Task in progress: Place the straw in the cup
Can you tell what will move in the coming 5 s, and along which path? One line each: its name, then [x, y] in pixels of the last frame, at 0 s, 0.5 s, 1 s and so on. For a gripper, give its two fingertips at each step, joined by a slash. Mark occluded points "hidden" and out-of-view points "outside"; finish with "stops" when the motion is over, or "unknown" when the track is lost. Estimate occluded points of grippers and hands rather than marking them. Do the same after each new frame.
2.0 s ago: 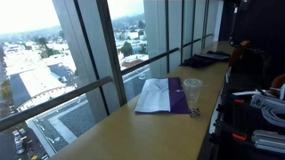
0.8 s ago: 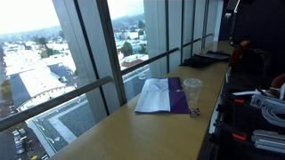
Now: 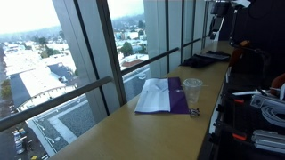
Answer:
clear plastic straw: [194, 86] [194, 86] [194, 86] [194, 86] [194, 86] [194, 86] [194, 86] [195, 85] [199, 79] [207, 66] [217, 57]
gripper: [210, 36]/[212, 39] [206, 44]/[208, 47] [196, 61]/[195, 66] [191, 68]/[190, 73] [191, 76]/[191, 81] [192, 79]/[192, 85] [192, 84]/[192, 87] [191, 85]/[191, 86] [193, 81]/[193, 81] [203, 67]/[203, 67] [214, 59]/[214, 59]

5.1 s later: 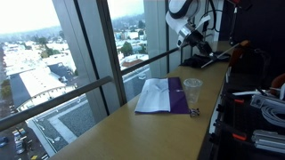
clear plastic straw: [220, 56] [217, 61] [210, 63] [207, 65] [207, 66] stops
gripper: [216, 59]/[216, 59] [213, 65]/[213, 65] [206, 68]/[206, 68] [203, 70]/[203, 70] [204, 71]/[204, 71] [205, 74]/[205, 74] [205, 75]/[205, 75] [204, 73]/[204, 73] stops

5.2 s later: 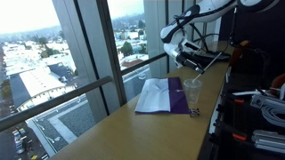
clear plastic straw: [207, 67] [207, 67] [208, 68] [208, 69] [208, 69] [208, 70] [207, 74] [206, 75] stops
gripper: [204, 73]/[204, 73] [204, 73]/[204, 73] [205, 73]/[205, 73] [206, 74]/[205, 74] [206, 75]/[206, 75] [205, 75]/[205, 75] [205, 75]/[202, 75] [206, 75]/[198, 73] [206, 74]/[198, 71] [212, 70]/[205, 67] [219, 72]/[214, 69]

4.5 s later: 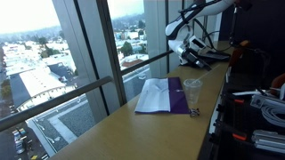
gripper: [211, 70]/[204, 67] [219, 72]/[214, 69] [221, 70]/[216, 67] [218, 65]/[214, 61] [217, 65]/[213, 61] [211, 56]/[210, 52] [215, 56]/[217, 57] [217, 64]/[221, 67] [215, 61]/[219, 66] [216, 57]/[218, 64] [214, 56]/[214, 62]

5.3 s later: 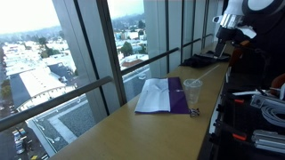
gripper: [215, 56]/[213, 62] [213, 58]/[211, 63] [213, 58]/[210, 62] [210, 55]/[201, 58] [215, 62]/[203, 64] [216, 65]/[203, 68] [216, 64]/[204, 69] [217, 63]/[204, 68] [218, 63]/[207, 68] [217, 66]/[205, 71] [216, 67]/[204, 71]

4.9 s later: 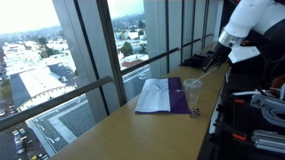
gripper: [216, 67]/[204, 71] [215, 67]/[203, 71] [215, 63]/[203, 65] [219, 64]/[207, 66] [220, 67]/[209, 68] [218, 67]/[207, 66] [217, 65]/[206, 64] [220, 65]/[209, 65] [221, 65]/[209, 65] [220, 66]/[209, 66] [218, 65]/[207, 66]

